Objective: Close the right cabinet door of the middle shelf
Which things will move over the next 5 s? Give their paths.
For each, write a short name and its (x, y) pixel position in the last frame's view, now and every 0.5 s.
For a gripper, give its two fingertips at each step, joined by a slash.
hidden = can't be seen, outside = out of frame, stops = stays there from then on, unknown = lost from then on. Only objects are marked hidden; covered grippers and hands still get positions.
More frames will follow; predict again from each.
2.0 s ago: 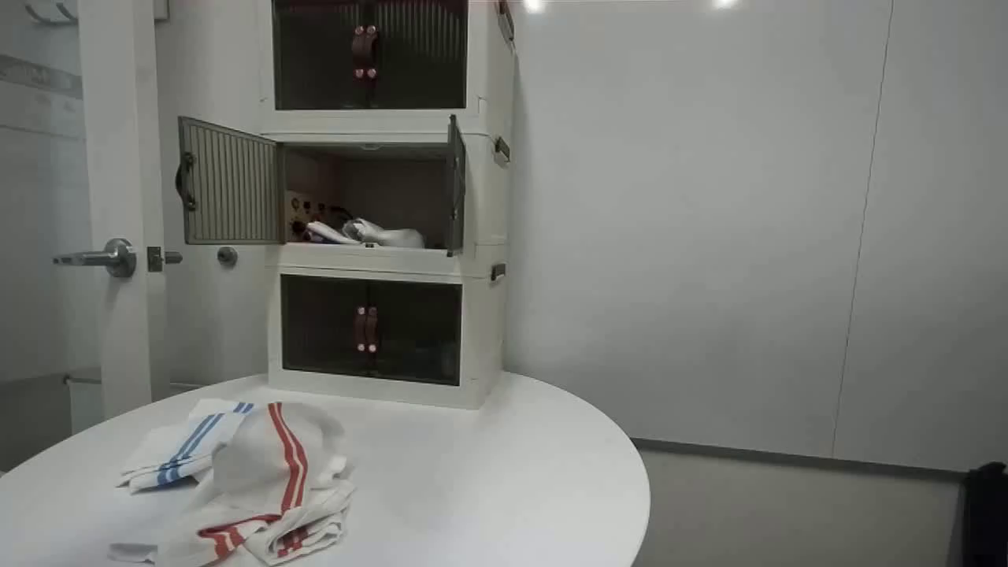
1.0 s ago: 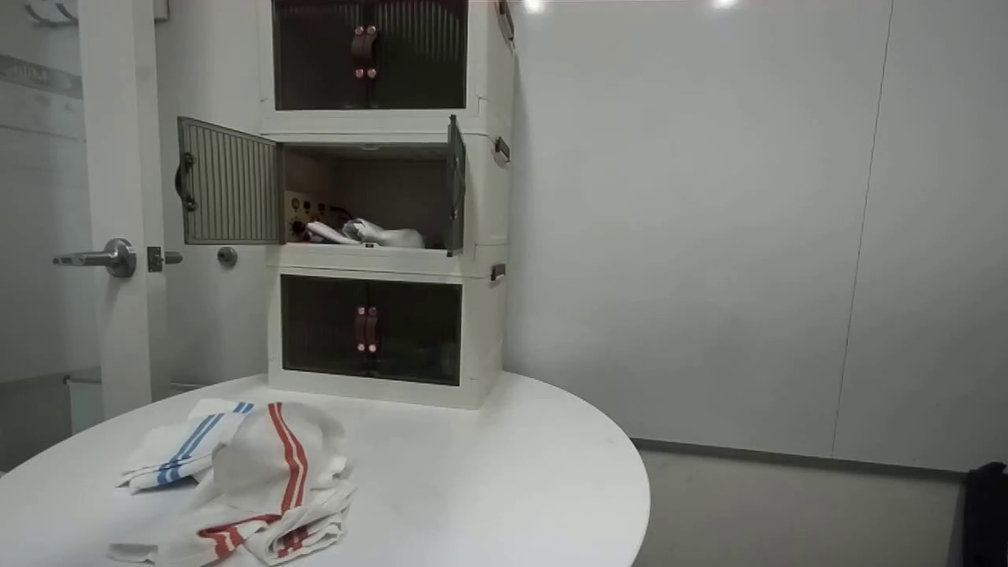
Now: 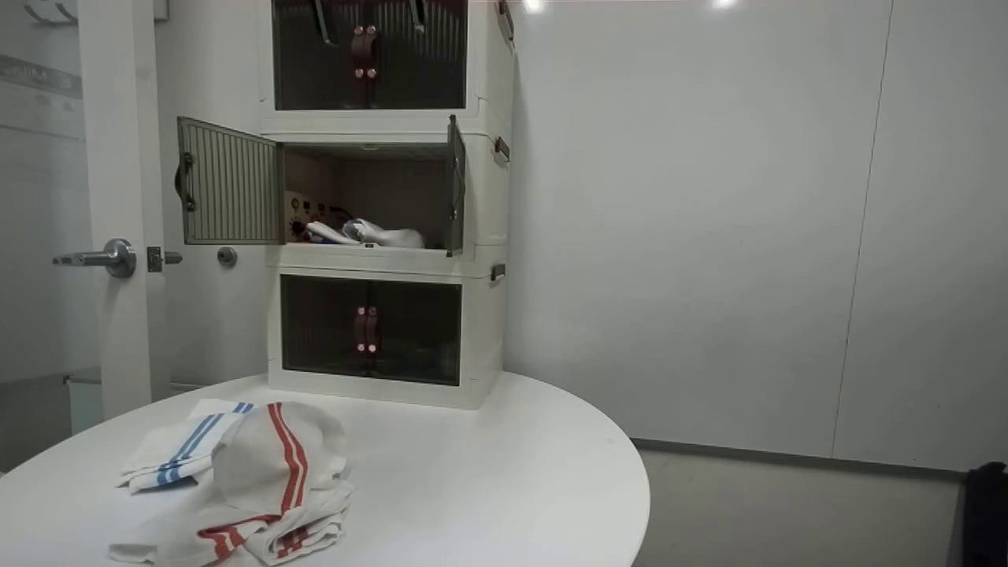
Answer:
dark translucent ribbed cabinet door: (457, 189) (457, 189) (457, 189) (457, 189) (457, 189) (445, 189) (430, 189) (415, 190) stops
gripper: (416, 32)/(337, 45) (439, 58)/(367, 61) (459, 74)/(392, 76) (465, 98)/(400, 101) (460, 120)/(398, 122) (444, 128)/(383, 129) (403, 121)/(342, 117) (367, 122)/(305, 116) (367, 112)/(299, 97) (434, 76)/(375, 71) (449, 116)/(398, 125)

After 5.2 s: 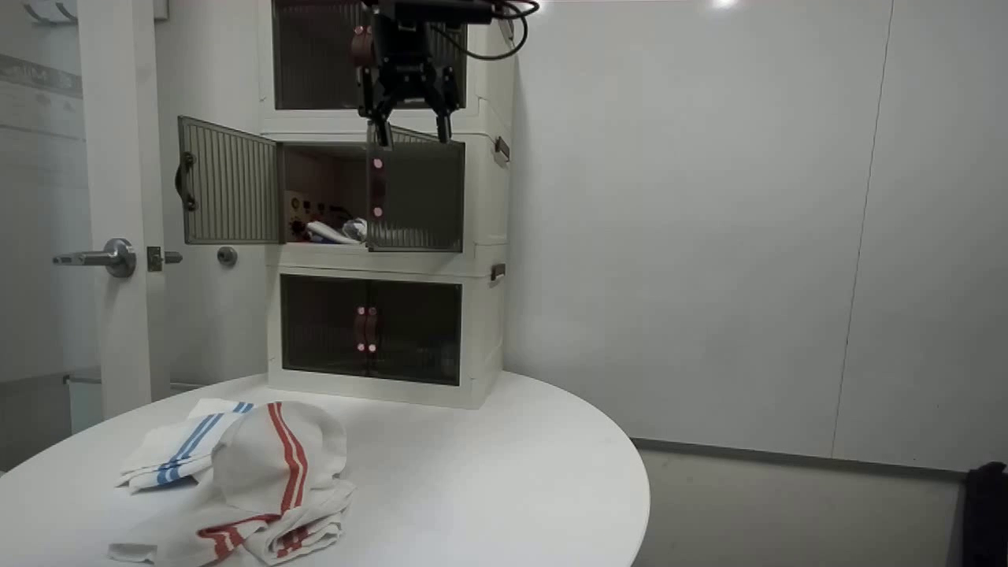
gripper: (443, 144)/(391, 152) (412, 175)/(362, 182) (401, 174)/(351, 182) (402, 168)/(353, 174) (399, 179)/(352, 184) (395, 171)/(350, 176) (397, 178)/(352, 183) (401, 187)/(358, 192) (400, 177)/(353, 179) (366, 129)/(308, 128) (275, 76)/(205, 79)

